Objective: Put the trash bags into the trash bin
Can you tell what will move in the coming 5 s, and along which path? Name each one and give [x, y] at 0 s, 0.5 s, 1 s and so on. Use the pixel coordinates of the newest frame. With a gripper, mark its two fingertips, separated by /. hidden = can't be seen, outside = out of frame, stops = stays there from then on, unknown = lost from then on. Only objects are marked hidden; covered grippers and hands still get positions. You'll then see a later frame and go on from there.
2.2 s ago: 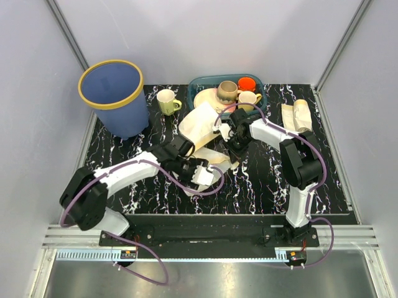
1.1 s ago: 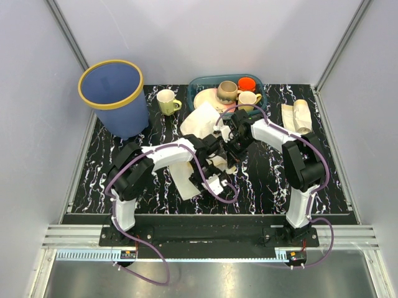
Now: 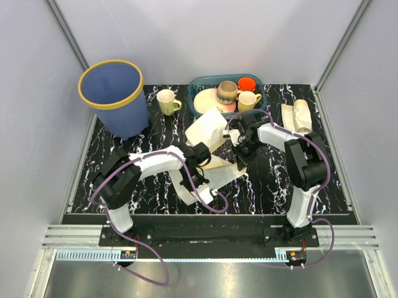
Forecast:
translucent pale yellow trash bag: [204, 156] [212, 161] [220, 168] [221, 175] [218, 180] [218, 181] [219, 182] [221, 184] [219, 180] [217, 176] [222, 178]
robot's left gripper: [197, 193]/[197, 193] [180, 200]/[180, 200] [166, 199]/[166, 199] [176, 190]/[169, 201] [193, 168]/[193, 183] [203, 176]/[203, 176] [206, 164]/[206, 164] [208, 162]/[208, 162] [208, 163]/[208, 163] [193, 157]/[193, 157] [206, 163]/[207, 165]
robot's right gripper: [240, 170]/[240, 170] [246, 167]/[246, 167] [264, 171]/[264, 171] [253, 184]/[261, 172] [236, 176]/[245, 170] [225, 176]/[235, 177] [215, 170]/[225, 174] [209, 166]/[221, 167] [220, 167]/[220, 167] [253, 159]/[253, 159] [254, 155]/[254, 155]

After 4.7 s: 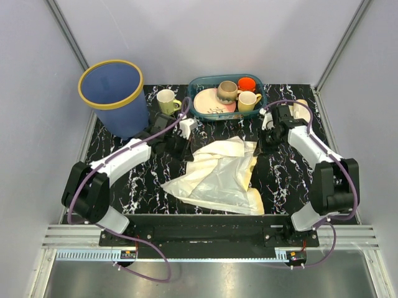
translucent pale yellow trash bag: [220, 177] [224, 178] [225, 178] [225, 177] [226, 176] [228, 169] [231, 174] [229, 177] [228, 178] [227, 178] [224, 179]
robot's left gripper: [194, 159]/[194, 159] [187, 153]/[195, 163] [151, 169]/[158, 180] [165, 174]/[167, 186] [170, 182]/[170, 182] [163, 168]/[163, 168] [174, 183]/[170, 197] [172, 151]/[179, 166] [179, 176]/[190, 180] [183, 180]/[185, 180] [177, 174]/[177, 174]
robot's right gripper: [255, 155]/[255, 155] [253, 154]/[253, 154] [254, 153]/[254, 153] [254, 154]/[254, 154] [257, 154]/[257, 154] [264, 150]/[264, 150] [264, 151]/[264, 151] [264, 150]/[264, 150] [263, 150]/[263, 150] [264, 151]/[264, 151] [267, 153]/[267, 153]

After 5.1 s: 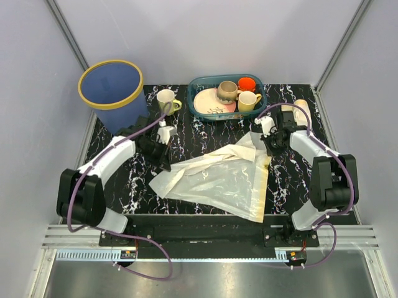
translucent pale yellow trash bag: [223, 179] [223, 179] [223, 180] [223, 181] [223, 181] [215, 180] stops
robot's left gripper: [170, 169]/[170, 169] [150, 168]/[150, 168] [147, 177]/[155, 185] [172, 153]/[182, 162] [183, 169]/[192, 175] [184, 176]/[184, 176] [175, 179]/[177, 183] [170, 146]/[182, 156] [195, 164]/[197, 164] [211, 170]/[216, 177] [189, 159]/[201, 159]
robot's right gripper: [269, 154]/[269, 154] [278, 158]/[278, 158] [273, 170]/[279, 165] [267, 154]/[282, 152] [268, 160]/[280, 161] [273, 165]/[273, 165] [276, 166]/[276, 166] stops

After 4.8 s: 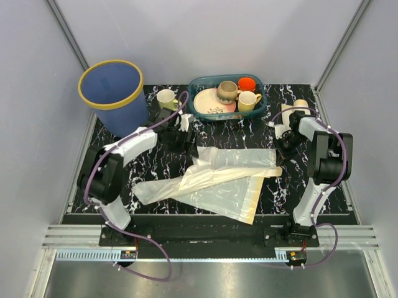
translucent pale yellow trash bag: [213, 181] [214, 181] [218, 183] [221, 185] [221, 185] [219, 182] [209, 168] [201, 166] [193, 170] [185, 166] [184, 166]
robot's left gripper: [185, 153]/[198, 156] [204, 154]/[204, 154] [223, 194]/[223, 195] [205, 152]/[208, 170] [217, 174]/[216, 190] [198, 160]/[198, 160] [160, 121]/[160, 121] [165, 101]/[181, 113] [197, 145]/[208, 156] [190, 139]/[190, 139] [191, 141]/[191, 141]
robot's right gripper: [278, 165]/[278, 165] [277, 165]/[277, 165] [277, 162]/[277, 162] [276, 161]/[276, 161] [276, 160]/[276, 160] [276, 160]/[276, 160] [277, 153]/[277, 153] [236, 140]/[236, 140] [204, 139]/[204, 139] [190, 133]/[198, 129] [203, 159]/[210, 149]

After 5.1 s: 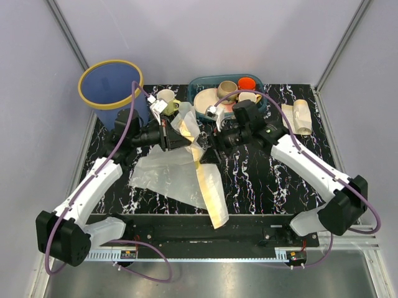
robot's left gripper: [191, 142]/[191, 142] [185, 138]/[188, 140] [181, 162]/[183, 166] [189, 164]/[189, 170] [195, 165]/[195, 165] [193, 162]/[193, 162] [188, 162]/[191, 168] [189, 171]/[190, 177] [195, 173]/[195, 174] [196, 168]/[196, 172] [197, 169]/[198, 171]
robot's right gripper: [201, 162]/[207, 153] [200, 159]/[200, 159] [200, 157]/[200, 157] [200, 160]/[200, 160] [197, 163]/[199, 157] [194, 160]/[199, 156] [197, 158]/[197, 158] [200, 163]/[200, 163] [198, 169]/[198, 169] [197, 171]/[197, 171] [195, 171]/[195, 171]

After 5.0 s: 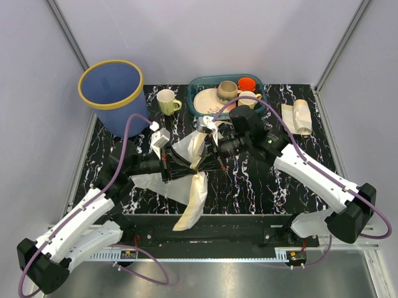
robot's left gripper: [197, 170]/[197, 170] [192, 177]/[192, 177] [192, 171]/[192, 176] [200, 174]/[200, 175] [198, 176]/[198, 176] [200, 172]/[200, 172] stops
robot's right gripper: [195, 171]/[195, 171] [202, 164]/[202, 163] [202, 170]/[202, 170] [200, 176]/[200, 176] [202, 176]/[202, 166] [201, 169]/[205, 159] [196, 162]/[196, 161] [202, 163]/[202, 163] [198, 161]/[201, 157] [195, 160]/[198, 157] [194, 162]/[195, 161]

